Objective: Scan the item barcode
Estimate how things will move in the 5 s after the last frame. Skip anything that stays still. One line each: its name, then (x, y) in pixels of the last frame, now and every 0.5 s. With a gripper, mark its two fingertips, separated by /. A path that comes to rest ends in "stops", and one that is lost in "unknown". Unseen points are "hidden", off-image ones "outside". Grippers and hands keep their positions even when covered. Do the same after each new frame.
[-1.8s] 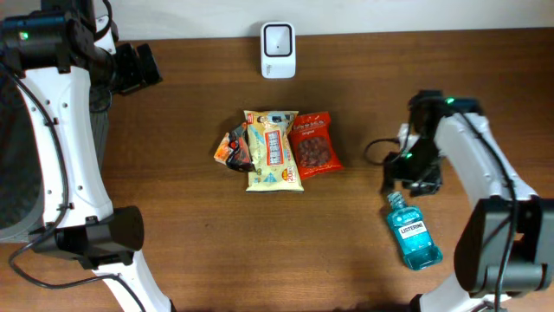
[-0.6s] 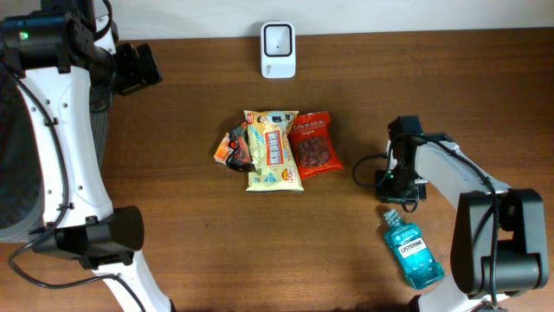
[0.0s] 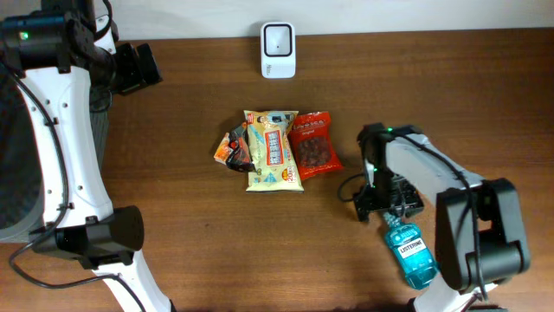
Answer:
blue Listerine bottle: (411, 251) (409, 254) (408, 254) (403, 257) (381, 213) (353, 139) (350, 133) (330, 76) (299, 52) (343, 44) (484, 94)
robot's right gripper: (369, 224)/(406, 217) (376, 229)/(393, 224) (373, 223)/(402, 214) (380, 236)/(398, 230) (377, 187)/(384, 186) (341, 120)/(379, 119) (336, 138)/(361, 136) (323, 83)/(344, 82) (271, 57)/(291, 56) (281, 45)/(301, 45) (530, 94)/(547, 111)

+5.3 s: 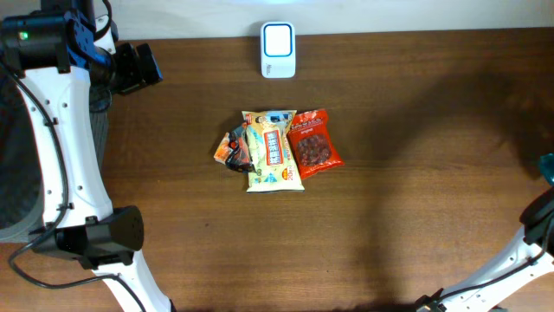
blue Listerine bottle: (552, 167) (552, 171) (551, 175) stops
red snack bag: (313, 143) (315, 142) (316, 142) (317, 141) (334, 135) (324, 83) (352, 51) (417, 55) (483, 75) (543, 148) (543, 148)
robot's right gripper: outside (506, 91)/(525, 121) (310, 130)/(328, 127) (314, 143)/(330, 138) (330, 143)/(350, 141) (328, 104)/(329, 104) (287, 15)/(287, 15) (288, 18)/(288, 18) (509, 82)/(509, 82) outside (385, 104)/(393, 108)

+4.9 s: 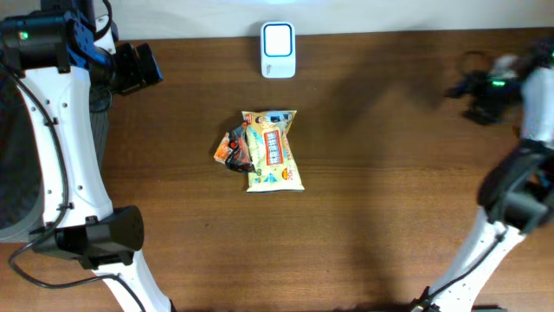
yellow wipes pack: (274, 151) (274, 151) (289, 149) (312, 151) (310, 151) (286, 148) (267, 146) (278, 151) (285, 154) (304, 140) (317, 131)
black and red sachet: (240, 149) (240, 149) (242, 141) (262, 135) (262, 135) (246, 130) (235, 127) stops
small orange pack: (229, 150) (229, 150) (229, 150) (229, 150) (229, 150) (217, 147) (208, 145) stops
robot's right gripper: (438, 95)/(454, 112) (279, 132)/(279, 132) (309, 145)/(309, 145) (317, 141)/(318, 141) (268, 152)/(268, 152) (305, 158)/(305, 158) (288, 113)/(288, 113) (330, 150)/(330, 150) (289, 161)/(289, 161) (304, 142)/(304, 142) (325, 109)/(325, 109)

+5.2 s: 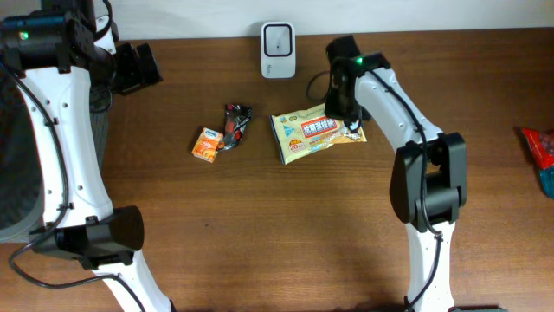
yellow wipes pack: (317, 131) (292, 134) (290, 134) (290, 135) (292, 137) (307, 140) (298, 138) (273, 94) (292, 84) (324, 117) (324, 133)
black and red sachet: (235, 127) (235, 127) (235, 127) (234, 127) (232, 128) (223, 129) (222, 128) hidden (222, 127) stops
small orange pack: (208, 145) (208, 145) (208, 145) (208, 145) (206, 145) (197, 145) (197, 145) hidden (197, 145) stops
robot's left gripper: (114, 98)/(159, 78) (114, 98)/(159, 78) (121, 93)/(163, 68) (256, 103)/(256, 103) (262, 134)/(262, 134) (242, 121)/(250, 118) (276, 144)/(276, 144) (221, 83)/(221, 83) (272, 109)/(272, 109) (307, 111)/(320, 113) (297, 113)/(297, 113)
robot's right gripper: (344, 117)/(345, 117) (325, 139)/(325, 139) (365, 110)/(392, 113) (333, 114)/(333, 114) (323, 138)/(323, 138) (326, 125)/(363, 122) (343, 119)/(381, 115) (373, 94)/(412, 99) (406, 73)/(439, 90) (427, 57)/(449, 72) (334, 147)/(334, 147)

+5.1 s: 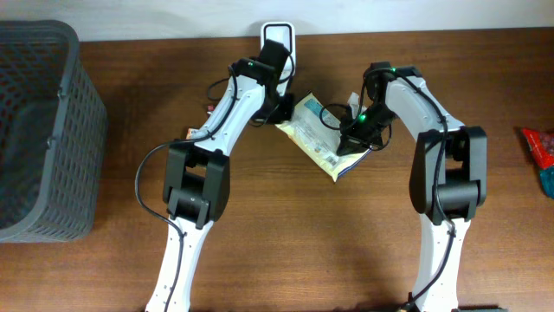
yellow wipes pack: (324, 137) (327, 138) (326, 139) (326, 139) (347, 135) (390, 114) (352, 121) (336, 134) (319, 134) (317, 122) (308, 59)
robot's left gripper: (281, 121)/(281, 121) (288, 100)/(288, 100) (274, 136)/(274, 136) (220, 120)/(256, 111) stops
robot's right gripper: (340, 155)/(340, 155) (365, 118)/(366, 118) (353, 140)/(353, 140) (352, 132)/(384, 135) (372, 112)/(372, 112) (405, 105)/(405, 105) (294, 117)/(334, 108) (324, 135)/(325, 135) (323, 119)/(352, 103) (325, 145)/(333, 130) (311, 69)/(311, 69)

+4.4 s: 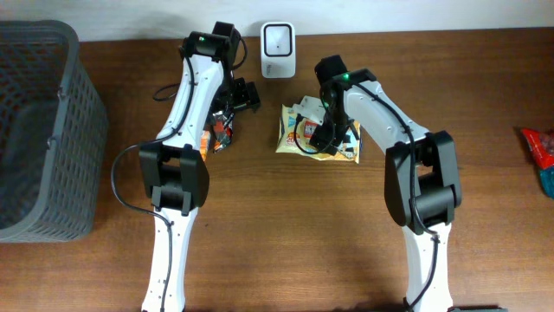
yellow wipes pack: (319, 134) (310, 72) (283, 23) (314, 32) (468, 51) (489, 70) (510, 89) (522, 101) stops
black and red sachet: (222, 127) (222, 127) (222, 127) (222, 127) (222, 127) (222, 127) (222, 127) (225, 127) (234, 129) hidden hidden
robot's left gripper: (218, 123)/(254, 111) (218, 123)/(254, 111) (218, 123)/(254, 111) (218, 123)/(254, 111) (218, 123)/(254, 111) (218, 123)/(254, 111) (218, 123)/(254, 111) (211, 128)/(240, 120) (229, 130)/(237, 128) (246, 77)/(246, 77) (269, 22)/(270, 22)
robot's right gripper: (322, 151)/(336, 125) (317, 96)/(318, 96) (279, 27)/(279, 27) (287, 29)/(288, 29) (520, 79)/(520, 79) (548, 102)/(551, 107) (531, 83)/outside (507, 103)/(528, 143) stops

